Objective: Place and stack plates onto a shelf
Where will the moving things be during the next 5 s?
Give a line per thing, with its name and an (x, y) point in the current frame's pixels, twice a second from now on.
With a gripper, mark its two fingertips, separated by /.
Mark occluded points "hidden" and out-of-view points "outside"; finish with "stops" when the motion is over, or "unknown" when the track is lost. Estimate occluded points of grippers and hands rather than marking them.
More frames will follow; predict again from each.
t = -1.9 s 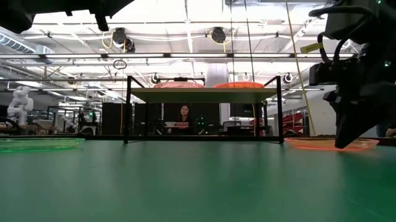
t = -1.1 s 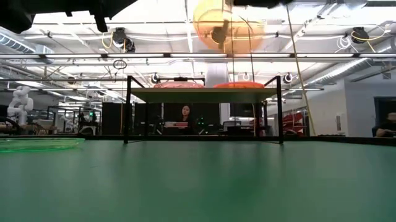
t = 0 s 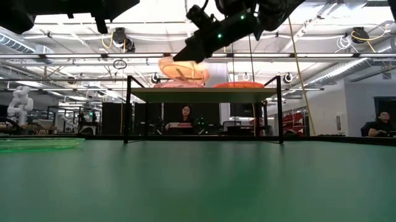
translucent orange plate: (184, 70) (179, 81) stops
robot's left gripper: outside outside (144, 7)/outside (159, 33)/(161, 28) (147, 62)/(149, 58) (98, 106)/(98, 104) (80, 127)/(80, 128) (84, 135)/(83, 133) (80, 149)/(77, 147) (87, 144)/(84, 141) (82, 143)/(78, 140)
robot's right gripper: (176, 59)/(176, 59) (175, 59)/(178, 57) (194, 27)/(196, 27) (237, 13)/(237, 15) (268, 7)/(267, 10) (270, 2)/(270, 6) (270, 2)/(270, 6) (270, 5)/(269, 8) stops

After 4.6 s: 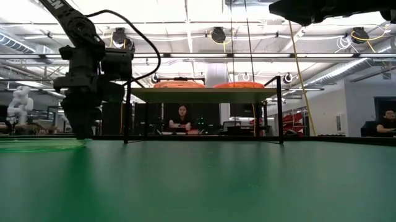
translucent green plate: (41, 145) (40, 145) (39, 145) (41, 130) (53, 118) (49, 132) (48, 142) (48, 142) (50, 141) (73, 131) (154, 71)
robot's left gripper: (86, 144)/(83, 141) (82, 143)/(78, 140) (87, 132)/(82, 128) (81, 140)/(76, 136) (86, 145)/(81, 142) (93, 139)/(89, 136) (99, 134)/(95, 131) (99, 139)/(93, 137) (95, 146)/(89, 144) (94, 137)/(94, 137) (157, 64)/(157, 64)
robot's right gripper: (270, 7)/(269, 10) (270, 7)/(269, 11) (270, 8)/(269, 11) (270, 9)/(269, 12) (270, 9)/(269, 12) (270, 9)/(269, 12) (270, 11)/(269, 14) (269, 13)/(269, 16) stops

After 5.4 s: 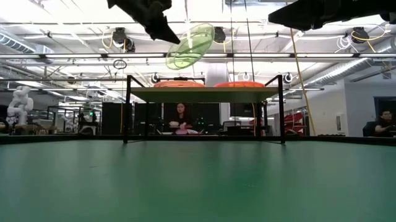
translucent green plate: (191, 46) (187, 63) (183, 79) (182, 83) stops
robot's left gripper: (179, 43)/(179, 43) (173, 54)/(174, 53) (172, 64)/(172, 64) (169, 32)/(170, 31) outside (125, 29)/(124, 26) (120, 48)/(118, 45) stops
robot's right gripper: (269, 16)/(268, 18) (269, 17)/(269, 19) (269, 17)/(269, 20) (269, 17)/(269, 20) (302, 9)/(299, 14) (311, 26)/(308, 30) (309, 42)/(306, 46) stops

